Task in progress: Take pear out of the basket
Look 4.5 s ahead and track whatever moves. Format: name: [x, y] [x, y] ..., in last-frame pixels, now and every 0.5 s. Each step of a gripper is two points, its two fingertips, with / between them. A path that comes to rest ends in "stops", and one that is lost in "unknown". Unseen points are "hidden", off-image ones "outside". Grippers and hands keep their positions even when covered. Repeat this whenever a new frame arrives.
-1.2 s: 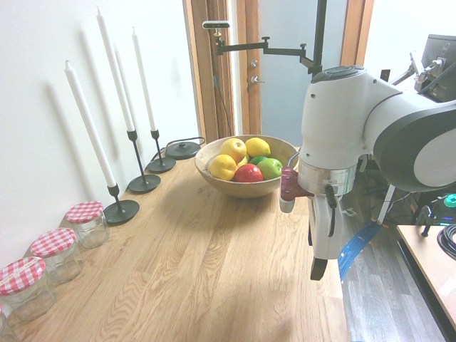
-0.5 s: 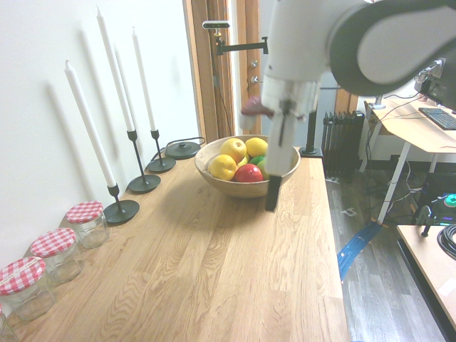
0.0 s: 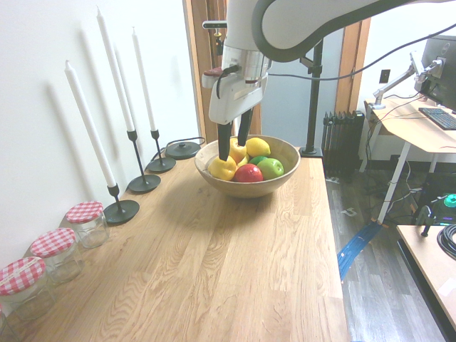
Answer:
yellow pear: [222, 167] [222, 167] [222, 167] [223, 168] [224, 168] [223, 166] [206, 160] [216, 196] [230, 231] [237, 255]
yellow apple: [233, 151] [233, 151] [233, 151] [238, 152] [243, 154] [244, 154] [243, 154] [243, 154] hidden hidden
gripper: [240, 143]/[225, 155] [234, 138]/[216, 147] [233, 149]/[214, 158] [232, 162]/[214, 172] [232, 162]/[214, 171] [228, 161]/[215, 168] [210, 141]/[196, 147] [219, 186]/[210, 201] [239, 231]/[232, 249] [241, 253]/[233, 272]

